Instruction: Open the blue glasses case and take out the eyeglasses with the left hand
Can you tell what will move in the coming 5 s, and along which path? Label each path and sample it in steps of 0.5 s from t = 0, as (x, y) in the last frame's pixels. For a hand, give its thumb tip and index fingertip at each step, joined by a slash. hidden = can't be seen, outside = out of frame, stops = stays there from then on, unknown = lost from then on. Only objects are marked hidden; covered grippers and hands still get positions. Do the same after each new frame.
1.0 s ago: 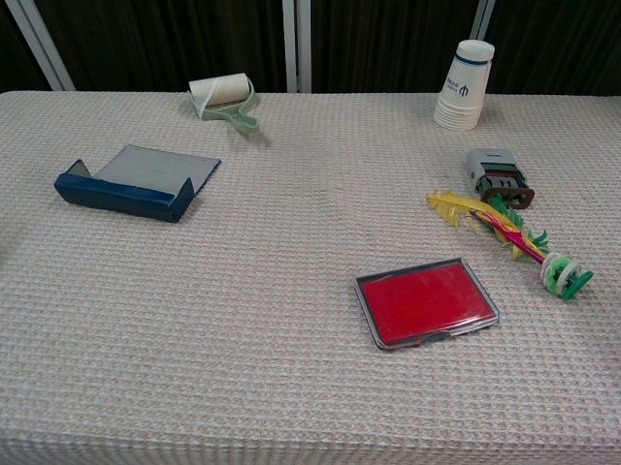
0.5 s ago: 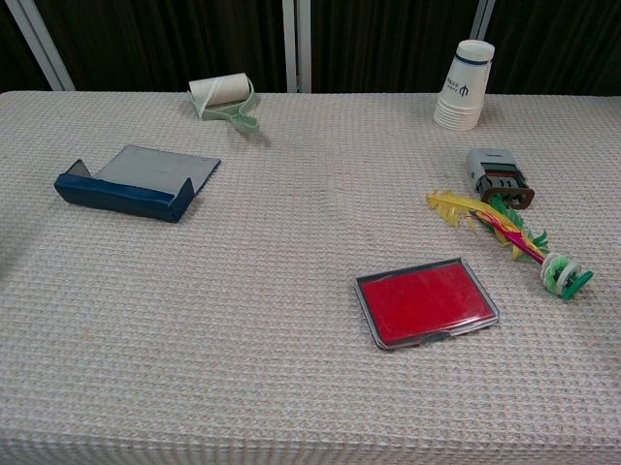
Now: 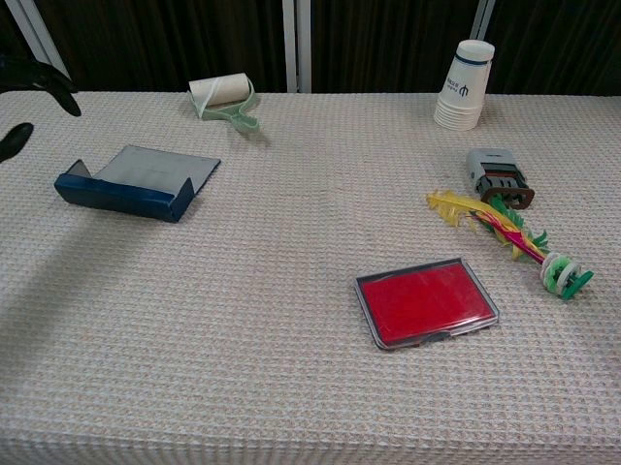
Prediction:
blue glasses case: (139, 183) (139, 183) (140, 187) (140, 202) (119, 205) (136, 215) (161, 235) (162, 243) (162, 243) (160, 242) (151, 229)
wire-rimmed eyeglasses: hidden hidden hidden (110, 208) (92, 206) (112, 208) (147, 212) (157, 216) (157, 216) (157, 214) (158, 199)
left robot hand: (30, 126)/(78, 113) (134, 147)/(153, 161) (144, 177)/(156, 190) (93, 193)/(104, 210) (23, 146)/(49, 171) (73, 146)/(97, 176) (144, 153)/(158, 173) (157, 175)/(165, 171) (164, 199)/(177, 185) (155, 201)/(172, 187) (157, 183)/(175, 174)

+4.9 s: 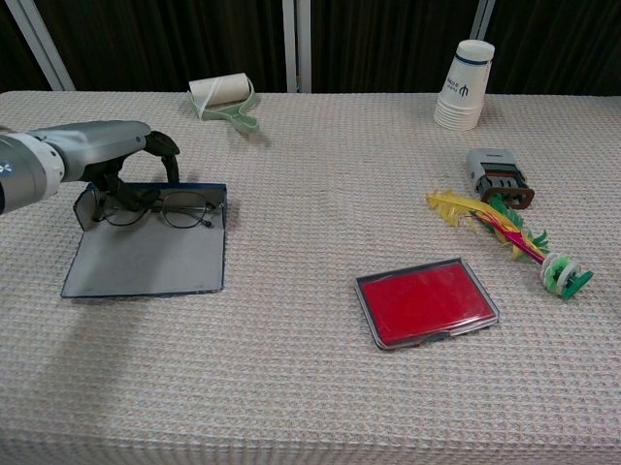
blue glasses case: (150, 238) (155, 190) (153, 171) (152, 176) stops
wire-rimmed eyeglasses: (156, 208) (165, 161) (160, 182) (158, 209) (159, 208) (159, 208) (159, 211) (159, 211) (156, 208) (172, 221) (216, 257)
left robot hand: (156, 193)/(175, 185) (159, 143)/(176, 132) (153, 129)/(168, 117) (150, 138)/(167, 117) (140, 151)/(159, 112) (156, 201)/(176, 184) (159, 205)/(173, 197) (159, 205)/(168, 201) (154, 202)/(161, 199) (168, 213)/(174, 211) (196, 236)/(219, 209)

